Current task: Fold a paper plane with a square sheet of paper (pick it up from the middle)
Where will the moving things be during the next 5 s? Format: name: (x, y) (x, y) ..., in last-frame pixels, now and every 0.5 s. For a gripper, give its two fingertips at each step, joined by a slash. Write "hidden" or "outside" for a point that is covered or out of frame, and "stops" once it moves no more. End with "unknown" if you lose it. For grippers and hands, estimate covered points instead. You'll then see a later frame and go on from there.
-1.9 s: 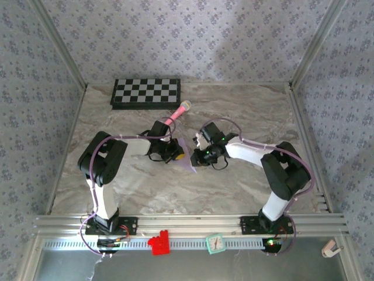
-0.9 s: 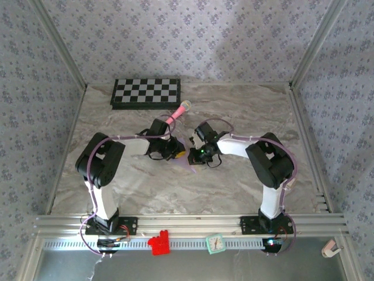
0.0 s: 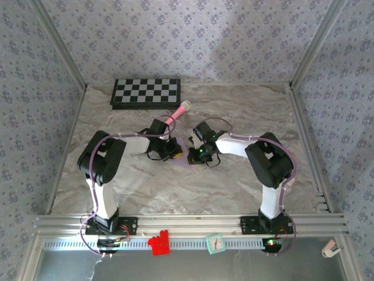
robot's left gripper: (181, 154)/(181, 153) (171, 146)/(171, 146) (164, 138)/(165, 138) (178, 145)/(178, 145) (174, 149)/(174, 149) (174, 149)/(174, 149) (174, 149)/(174, 149) (174, 149)/(174, 149) (174, 149)/(174, 149) (168, 137)/(174, 132) (152, 145)/(160, 136)
robot's right gripper: (191, 163)/(191, 163) (191, 163)/(191, 163) (191, 163)/(191, 163) (191, 163)/(191, 163) (187, 159)/(188, 159) (181, 154)/(181, 154) (180, 156)/(181, 156) (189, 165)/(189, 165) (197, 175)/(197, 175) (191, 155)/(195, 156) (183, 149)/(188, 150)

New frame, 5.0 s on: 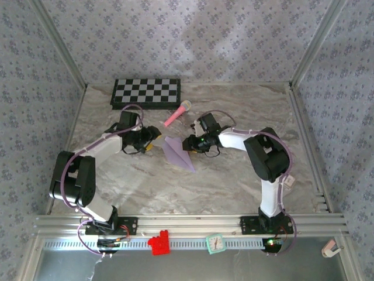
purple sheet of paper: (177, 152) (177, 152) (174, 147) (176, 131) (177, 120) (177, 118) (178, 118) (175, 121) (163, 131) (157, 139) (161, 142)
robot's left gripper: (152, 145)/(160, 136) (157, 147)/(164, 137) (159, 145)/(165, 135) (169, 129)/(172, 120) (177, 122)/(178, 116) (180, 121)/(180, 117) (180, 120)/(180, 119) (177, 121)/(178, 121) (166, 136)/(167, 137) (159, 144)/(160, 145) (162, 147)/(167, 150)
robot's right gripper: (183, 149)/(188, 150) (183, 150)/(185, 150) (182, 146)/(182, 146) (183, 125)/(183, 125) (184, 117)/(184, 117) (185, 114)/(185, 115) (187, 112)/(188, 115) (204, 115)/(210, 118) (224, 123)/(233, 127) (228, 128)/(236, 132) (228, 128)/(237, 132)

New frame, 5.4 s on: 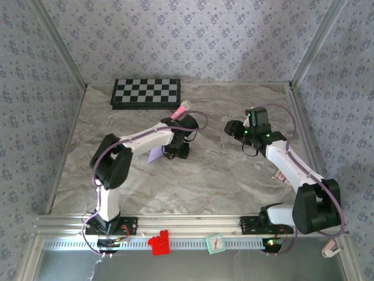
purple sheet of paper: (165, 144) (166, 143) (165, 143) (182, 145) (190, 149) (191, 149) (191, 149) (191, 149) (191, 148) (193, 147) (196, 146)
robot's left gripper: (175, 155)/(182, 157) (160, 151)/(168, 149) (158, 149)/(168, 146) (173, 150)/(183, 147) (183, 156)/(190, 152) (184, 156)/(191, 152) (184, 156)/(190, 152) (184, 156)/(190, 152) (183, 156)/(191, 151) (174, 149)/(186, 144) (175, 149)/(189, 152)
robot's right gripper: (227, 128)/(235, 133) (221, 130)/(230, 135) (217, 131)/(226, 136) (209, 134)/(218, 139) (201, 149)/(207, 154) (197, 154)/(203, 159) (196, 153)/(200, 158) (196, 153)/(198, 155) (197, 152)/(198, 153) (199, 153)/(199, 153) (203, 151)/(203, 151)

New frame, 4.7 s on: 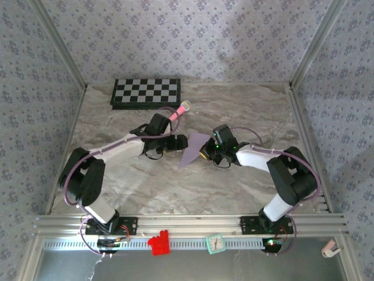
purple sheet of paper: (194, 147) (197, 146) (199, 146) (199, 146) (200, 147) (201, 149) (202, 150) (203, 150) (204, 151) (206, 152) (207, 152)
robot's left gripper: (171, 148)/(186, 145) (179, 151)/(192, 157) (189, 153)/(197, 162) (192, 155)/(196, 161) (193, 158)/(195, 161) (194, 160)/(195, 161) (195, 160)/(195, 161) (194, 160)/(195, 161) (194, 159)/(196, 163) (195, 162)/(195, 162) (198, 161)/(198, 161)
robot's right gripper: (201, 152)/(201, 152) (204, 150)/(204, 150) (205, 148)/(205, 148) (205, 148)/(205, 148) (205, 148)/(205, 148) (204, 145)/(208, 152) (203, 149)/(208, 156) (206, 152)/(208, 154) (207, 153)/(208, 153) (206, 150)/(210, 157) (215, 140)/(223, 151)

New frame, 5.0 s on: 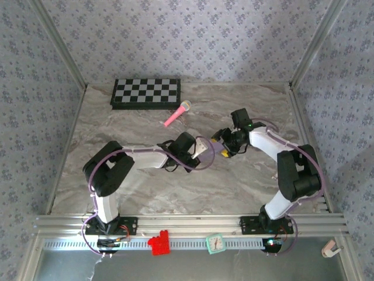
purple sheet of paper: (207, 152) (203, 150) (198, 147) (196, 146) stops
robot's left gripper: (198, 162)/(198, 162) (193, 159)/(193, 159) (191, 160)/(192, 160) (190, 161)/(190, 161) (190, 161)/(190, 161) (189, 161)/(191, 161) (190, 161)/(190, 161) (190, 161)/(190, 161) (190, 161)/(190, 161) (190, 161)/(191, 161) (183, 159)/(187, 159)
robot's right gripper: (214, 141)/(222, 152) (223, 138)/(232, 148) (211, 143)/(218, 149) (200, 148)/(204, 151) (192, 148)/(195, 150) (190, 147)/(193, 150) (190, 147)/(193, 149) (191, 147)/(194, 150) (190, 149)/(193, 151) stops

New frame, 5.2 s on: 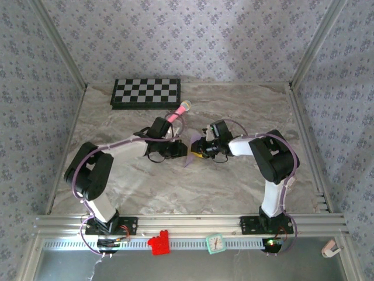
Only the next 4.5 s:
robot's left gripper: (186, 155)/(188, 154) (189, 160)/(190, 160) (189, 163)/(190, 163) (189, 162)/(191, 161) (185, 162)/(188, 161) (187, 166)/(188, 165) stops

